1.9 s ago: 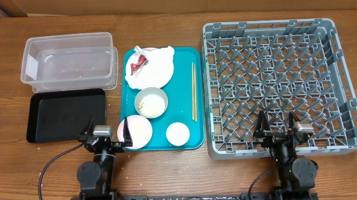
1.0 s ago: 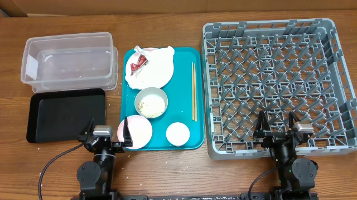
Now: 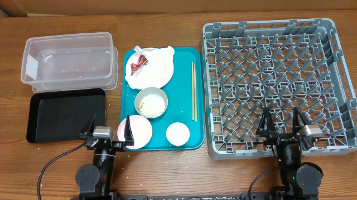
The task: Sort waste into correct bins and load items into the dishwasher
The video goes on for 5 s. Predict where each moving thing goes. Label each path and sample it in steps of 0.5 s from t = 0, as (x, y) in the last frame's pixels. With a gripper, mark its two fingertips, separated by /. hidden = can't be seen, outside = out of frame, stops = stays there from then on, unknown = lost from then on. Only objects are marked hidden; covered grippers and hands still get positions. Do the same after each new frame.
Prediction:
white paper napkin: (151, 67) (151, 67) (151, 67) (151, 67) (151, 68) (148, 52) (102, 43) (93, 61) stops
red wrapper: (139, 62) (139, 62) (139, 62) (139, 62) (138, 63) (133, 52) (87, 49) (84, 70) (82, 73) stops
robot's left gripper: (96, 114)/(127, 116) (91, 93)/(125, 98) (109, 45)/(139, 51) (128, 48)/(152, 52) (143, 65)/(157, 69) (145, 51)/(145, 51) (83, 41)/(83, 41) (79, 61)/(104, 53) (87, 41)/(114, 35) (152, 76)/(172, 77) (165, 99)/(172, 100)
robot's right gripper: (266, 107)/(295, 106) (274, 102)/(308, 101) (266, 76)/(298, 77) (250, 79)/(278, 80) (249, 82)/(277, 83) (249, 84)/(277, 85) (249, 83)/(277, 84) (249, 84)/(277, 85) (249, 84)/(277, 85) (249, 84)/(277, 85) (249, 87)/(277, 89)

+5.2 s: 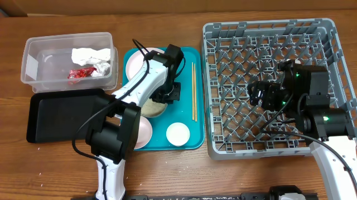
grey bowl: (151, 103) (149, 90) (123, 93) (90, 105) (75, 102) (65, 95) (93, 93) (130, 92) (152, 96) (153, 103) (153, 103)
white rice: (151, 106) (149, 93) (121, 99) (87, 115) (76, 120) (72, 122) stops
robot's left gripper: (167, 102)/(169, 102) (166, 89)/(167, 89) (116, 80)/(116, 80) (93, 98)/(93, 98) (62, 93)/(62, 93) (56, 89)/(56, 89) (74, 86)/(74, 86) (151, 81)/(151, 81) (165, 103)/(166, 103) (155, 85)/(177, 91) (160, 114)/(179, 122)

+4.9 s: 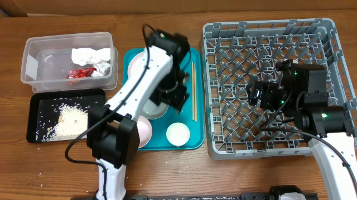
white cup: (178, 134) (178, 133) (181, 127) (182, 77) (185, 66) (182, 63) (198, 65) (217, 84) (221, 116) (226, 135) (231, 133)
robot's left gripper: (160, 107)/(179, 114) (165, 124)/(173, 127) (171, 124)/(171, 124) (169, 70)/(169, 70) (174, 69)/(174, 69) (174, 69)/(176, 67) (166, 67)/(173, 63) (148, 56)/(162, 54) (141, 57)/(156, 55) (138, 58)/(154, 56) (138, 58)/(154, 57)
robot's right gripper: (247, 88)/(275, 89) (247, 89)/(275, 90) (245, 87)/(273, 87) (209, 66)/(222, 59) (187, 74)/(191, 63) (186, 73)/(188, 64) (213, 58)/(218, 57) (222, 94)/(236, 98) (222, 129)/(240, 132) (220, 128)/(240, 132) (227, 124)/(247, 128)

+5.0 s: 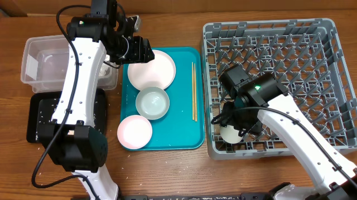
grey bowl: (153, 103) (153, 103) (153, 103) (153, 103) (155, 100) (172, 48) hidden (241, 29) (235, 35) (235, 37) (224, 51)
robot's left gripper: (138, 58)/(154, 57) (138, 59)/(154, 57) (133, 53)/(149, 50) (106, 43)/(127, 39) (100, 44)/(128, 38) stops
robot's right gripper: (227, 124)/(247, 128) (220, 125)/(243, 129) (198, 82)/(219, 84) (165, 85)/(178, 84) (170, 98)/(171, 98) (199, 47)/(199, 47) (250, 18)/(250, 18) (248, 27)/(248, 27) (241, 33)/(241, 33) (241, 32)/(241, 32) (218, 41)/(225, 36)

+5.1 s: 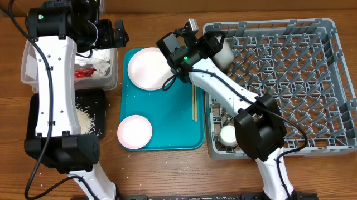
grey bowl: (221, 54) (220, 62) stops
small pink bowl: (134, 132) (134, 132) (134, 132) (136, 130) (148, 118) (183, 100) (222, 80) (252, 67) (244, 76) (236, 82) (223, 93)
robot's right gripper: (216, 42)/(225, 35) (189, 61)/(208, 48) (145, 103)/(160, 96) (150, 122)/(157, 120) (162, 122)/(162, 122) (233, 66)/(233, 66) (268, 74)/(268, 74) (262, 69)/(262, 69) (255, 78)/(256, 78) (239, 90)/(246, 87) (213, 85)/(237, 79)

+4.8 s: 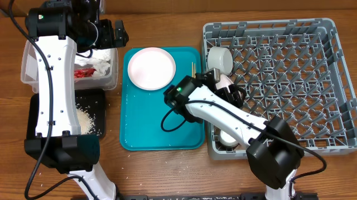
small pink bowl: (224, 90) (222, 97) (221, 100) stops
large pink plate: (152, 69) (152, 69) (152, 69) (152, 69) (150, 76) (165, 66) (199, 60) (234, 55) (253, 61) stops
robot's right gripper: (226, 99)/(245, 91) (182, 60)/(209, 58) (166, 67)/(180, 68) (171, 79)/(176, 79) (174, 82)/(174, 82) (191, 62)/(191, 62) (272, 28)/(272, 28) (276, 38)/(276, 38) (259, 45)/(281, 40) (197, 30)/(221, 25) (173, 80)/(189, 77)

